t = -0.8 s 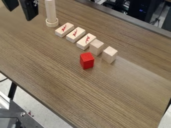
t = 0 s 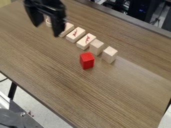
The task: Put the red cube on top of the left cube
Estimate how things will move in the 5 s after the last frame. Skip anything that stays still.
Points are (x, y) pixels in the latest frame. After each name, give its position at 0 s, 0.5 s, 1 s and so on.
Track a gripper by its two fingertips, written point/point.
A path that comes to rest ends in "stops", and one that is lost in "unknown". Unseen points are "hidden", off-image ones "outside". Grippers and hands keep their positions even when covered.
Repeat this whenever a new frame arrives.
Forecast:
red cube: (87, 61) (87, 61) (87, 61) (87, 61) (87, 61) (87, 61) (87, 61) (88, 59) (92, 47) (94, 41) (95, 41)
black robot gripper: (37, 27)/(56, 37) (55, 41)/(71, 54) (67, 51)/(81, 66) (72, 55)/(83, 71) (75, 55)/(85, 71) (77, 53)/(87, 69) (79, 54)/(89, 68) (81, 55)/(89, 66) (84, 43)/(93, 52) (86, 37)/(95, 46) (87, 38)/(96, 47)

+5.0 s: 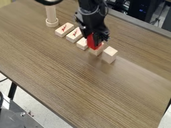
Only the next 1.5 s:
red cube: (95, 41) (95, 40) (96, 39) (97, 38)
black robot gripper: (87, 38)/(96, 47) (88, 37)/(97, 45) (89, 36)/(98, 44) (90, 35)/(99, 42)

